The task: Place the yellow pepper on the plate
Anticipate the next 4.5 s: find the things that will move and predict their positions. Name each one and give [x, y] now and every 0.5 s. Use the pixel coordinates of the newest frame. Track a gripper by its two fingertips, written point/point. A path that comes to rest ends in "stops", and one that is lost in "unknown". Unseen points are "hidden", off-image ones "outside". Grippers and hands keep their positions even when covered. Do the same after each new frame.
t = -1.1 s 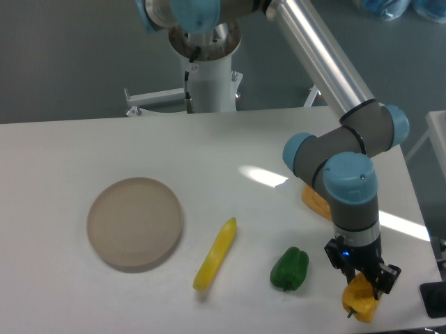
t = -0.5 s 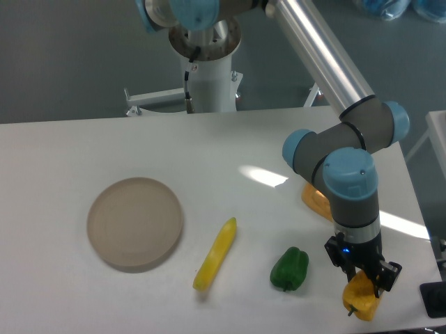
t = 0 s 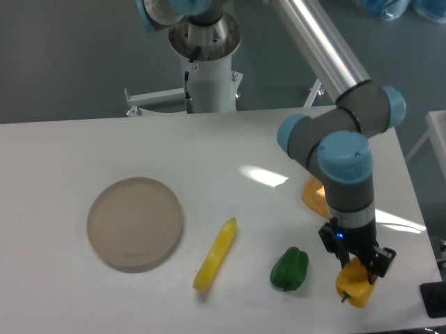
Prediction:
yellow pepper: [355, 282] [312, 254] [255, 233] [189, 223] [158, 220] [146, 221] stops
gripper: [371, 283]/[352, 274] [336, 252]/[319, 243] [261, 221]/[244, 213] [189, 215]/[171, 211] [164, 215]/[148, 211] [155, 216]/[139, 212] [154, 216]/[138, 212] [163, 215]/[128, 207] [171, 211]/[133, 203] [238, 205]/[198, 196]

